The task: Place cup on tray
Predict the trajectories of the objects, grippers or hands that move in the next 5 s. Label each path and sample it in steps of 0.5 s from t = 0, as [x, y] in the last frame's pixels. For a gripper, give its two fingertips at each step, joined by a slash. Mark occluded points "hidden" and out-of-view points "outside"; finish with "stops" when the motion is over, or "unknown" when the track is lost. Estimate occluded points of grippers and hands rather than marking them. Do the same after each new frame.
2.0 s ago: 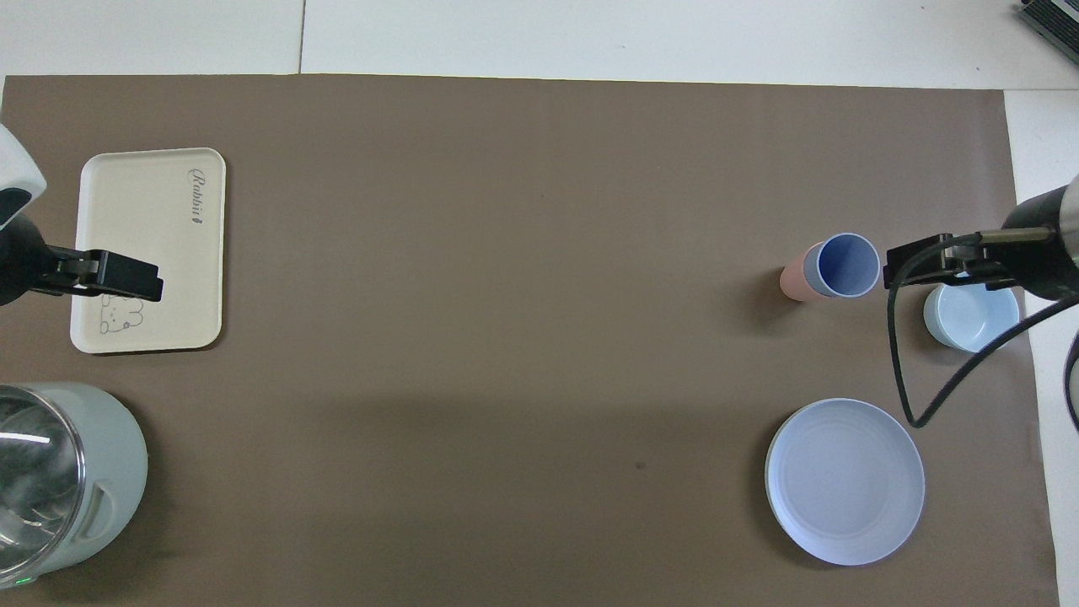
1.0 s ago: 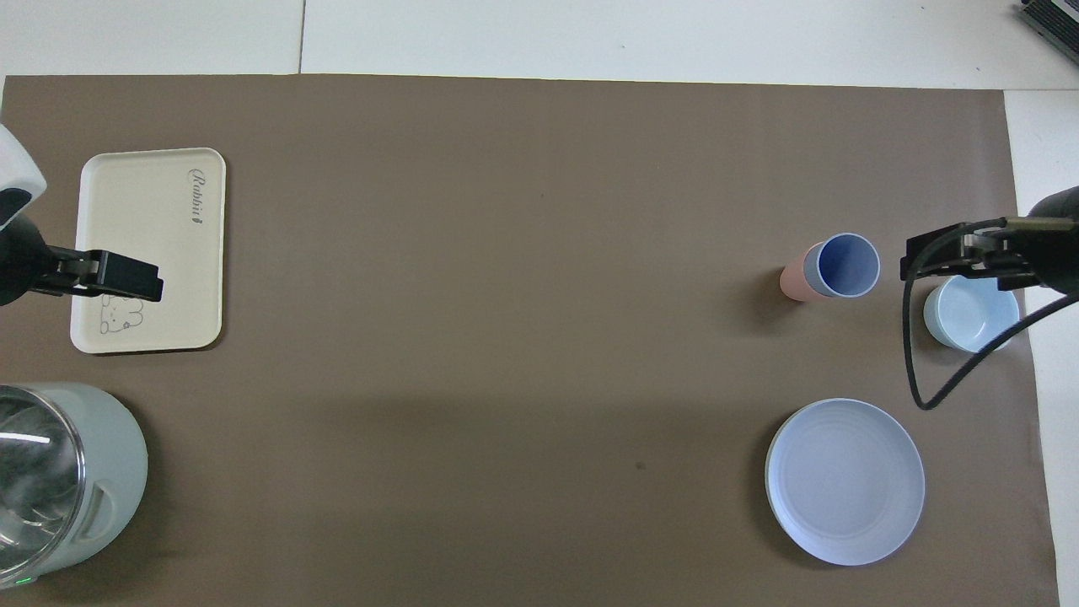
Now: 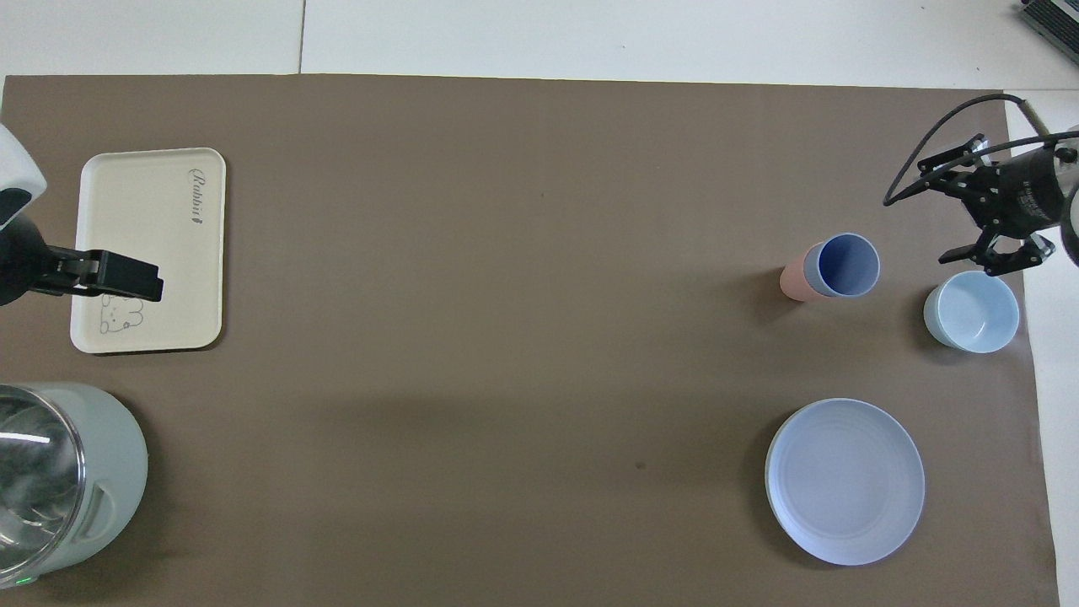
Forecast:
blue cup: [834, 270] [834, 270] [834, 270] [834, 270] [833, 269] [824, 270] [794, 269] [742, 257] [658, 245] [601, 251] [604, 245]
pink cup: [818, 275] [818, 275] [818, 275] [818, 275] [816, 274] [810, 274] [788, 272] [742, 259] [667, 250] [614, 258] [617, 254]
robot's left gripper: [152, 288]/[60, 284] [152, 288]/[60, 284] [153, 288]/[60, 284] [150, 290]/[58, 286] [141, 282]/[48, 280] [152, 286]/[61, 283] [157, 288]/[67, 285] [207, 283]/[120, 290] [407, 276]/[343, 315] [525, 260]/[481, 295] [577, 237]/[532, 271]
robot's right gripper: [943, 254]/[905, 195] [911, 261]/[894, 201] [882, 265]/[869, 209] [848, 282]/[835, 227] [826, 294]/[815, 240] [804, 302]/[796, 248] [782, 302]/[775, 258] [744, 292]/[735, 245] [648, 283]/[643, 231] [606, 296]/[602, 241] [608, 291]/[605, 236]

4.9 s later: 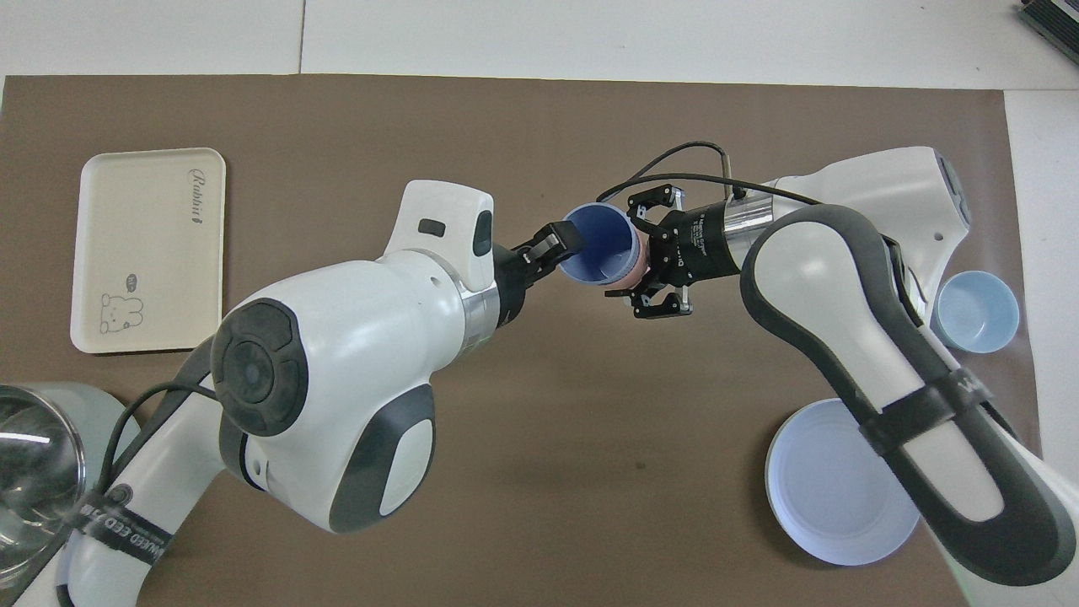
blue cup: [604, 246] [605, 239] [584, 218] [478, 184] [236, 201] [110, 240] [138, 266] stops
pink cup: [617, 255] [620, 250] [626, 244] [659, 231] [747, 225] [803, 248] [811, 258] stops
robot's left gripper: [573, 239]/[528, 273] [582, 240]/[561, 256] [570, 236]/[566, 239] [436, 197]/[432, 201] [199, 208]/[196, 210] [71, 244]/[68, 246] [115, 253]/[89, 262] [125, 251]/[56, 258] [236, 296]/[161, 288] [170, 304]/[79, 295] [135, 311]/[45, 307]
robot's right gripper: [608, 291]/[605, 237] [608, 291]/[606, 236] [615, 284]/[613, 229] [651, 269]/[653, 215] [722, 261]/[728, 209] [769, 282]/[772, 234] [780, 285]/[782, 239] [779, 285]/[781, 240] [777, 291]/[780, 246] [795, 297]/[798, 240] [839, 296]/[835, 239]

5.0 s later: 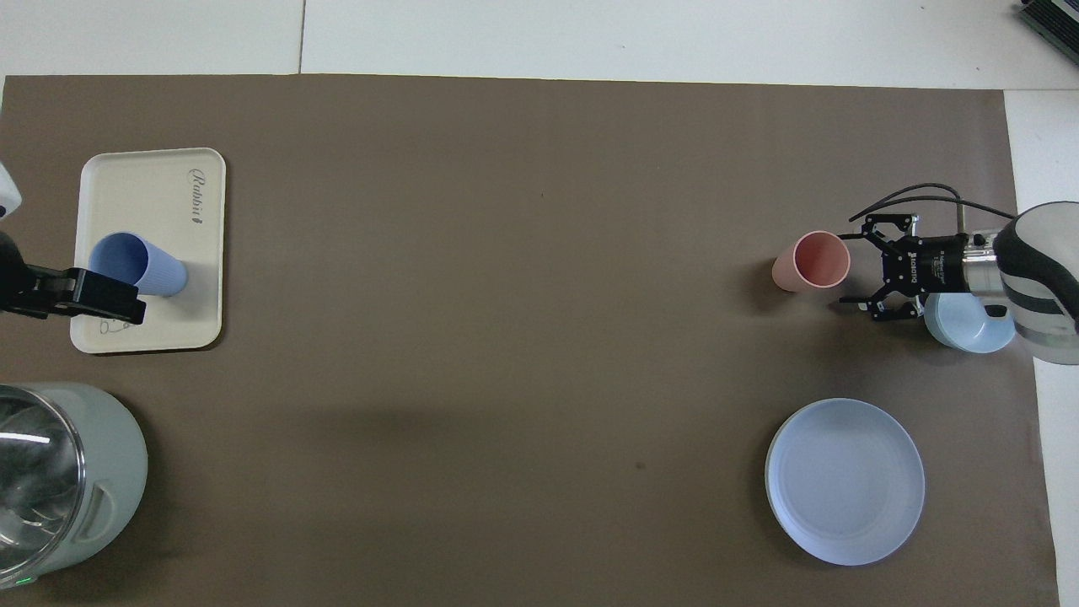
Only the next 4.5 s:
robot's right gripper: [840, 296]/[836, 239] [906, 305]/[876, 255] [939, 302]/[879, 279] [898, 302]/[824, 298] [864, 301]/[787, 296] [935, 263]/[847, 254] [964, 250]/[872, 238] [1005, 258]/[909, 245] [1023, 263]/[926, 248] [1043, 280]/[946, 269]

